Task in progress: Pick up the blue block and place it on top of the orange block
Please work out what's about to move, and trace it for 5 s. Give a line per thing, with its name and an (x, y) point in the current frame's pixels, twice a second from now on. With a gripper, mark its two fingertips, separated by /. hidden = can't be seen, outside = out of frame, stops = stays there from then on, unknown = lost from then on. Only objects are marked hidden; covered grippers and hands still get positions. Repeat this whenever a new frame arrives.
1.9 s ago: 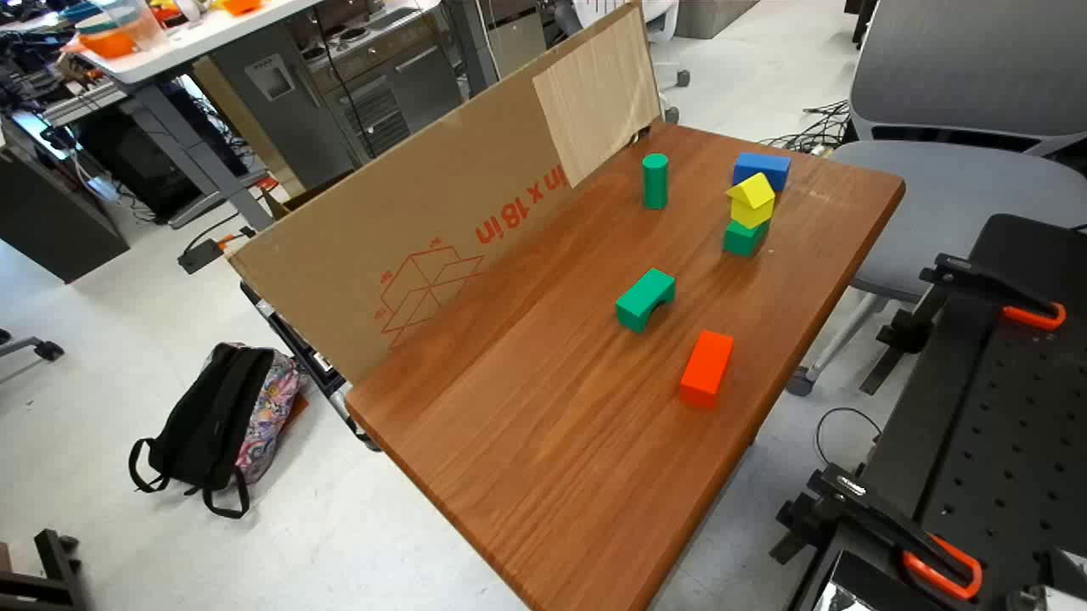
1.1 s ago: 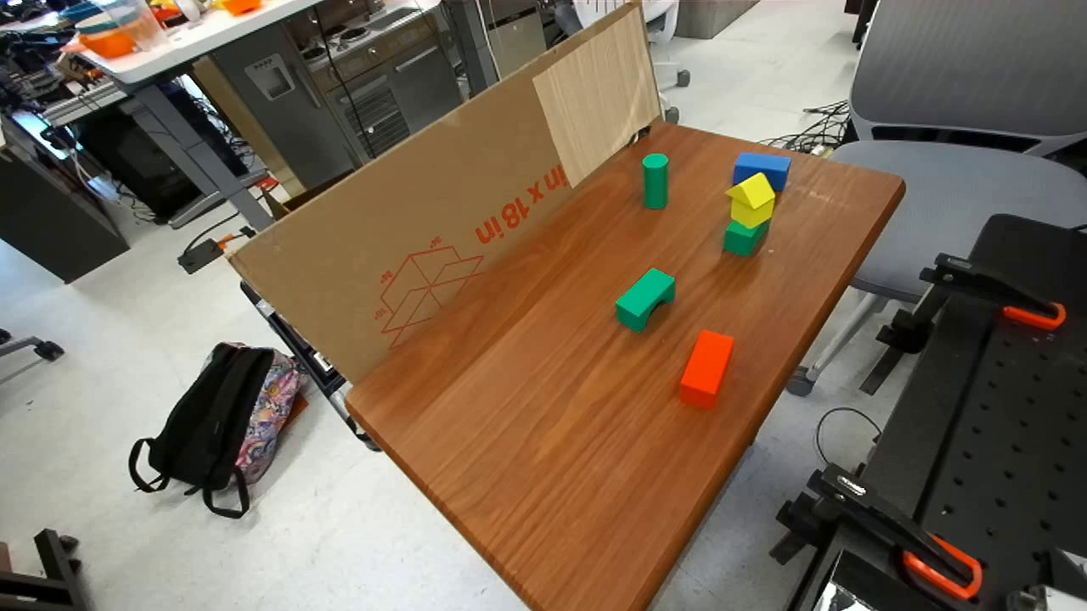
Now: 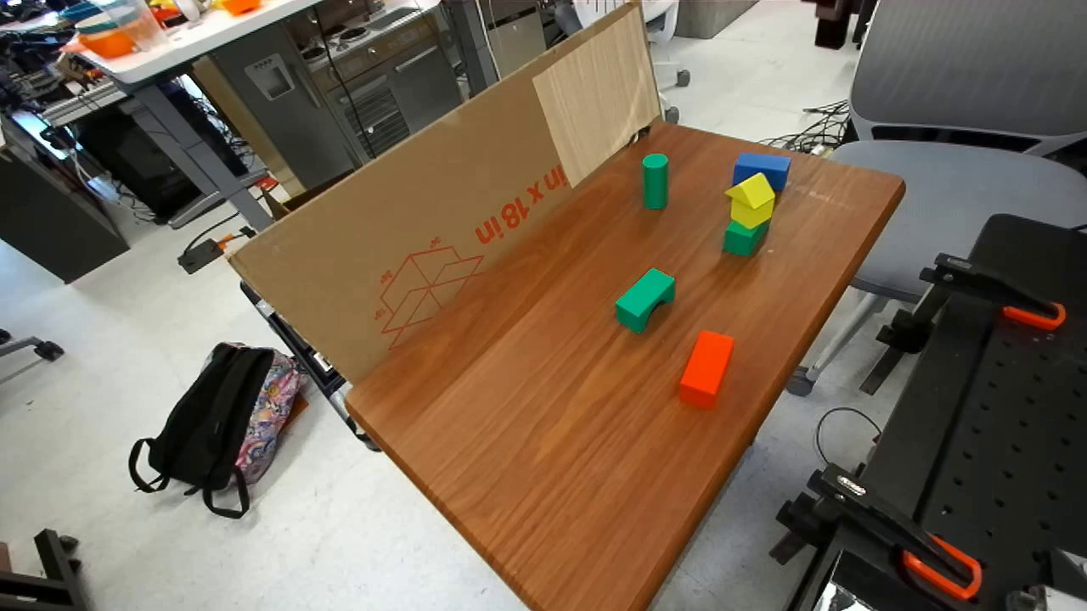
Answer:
blue rectangular block: (761, 171) (761, 171) (761, 171) (761, 171) (761, 171) (761, 171) (761, 171) (761, 171) (746, 132) (706, 104) (665, 177)
gripper: outside/(832, 47) (785, 62)/(755, 109) (765, 106)/(741, 146) (761, 130)/(739, 168) (759, 148)/(737, 185) (754, 164)/(732, 201) (758, 164)/(736, 199) (757, 171)/(746, 185) (742, 140)/(731, 154) (693, 80)/(687, 101) (631, 181)/(637, 207)

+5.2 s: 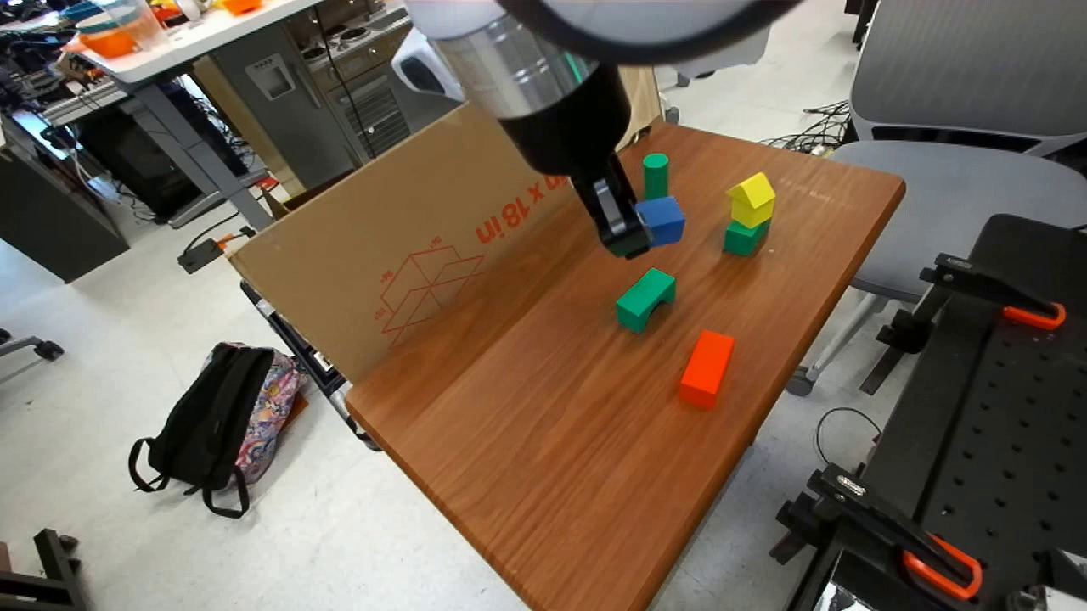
blue rectangular block: (650, 226) (662, 246) (696, 283) (746, 320) (727, 315) (724, 312) (726, 317) (722, 338) (713, 345) hidden (712, 345)
gripper: (625, 222)/(635, 248) (639, 247)/(657, 270) (678, 288)/(706, 309) (730, 328)/(767, 347) (697, 325)/(736, 342) (697, 319)/(736, 333) (698, 327)/(737, 339) (696, 350)/(734, 361) (684, 354)/(722, 364) (677, 349)/(732, 365) (660, 286)/(757, 332)

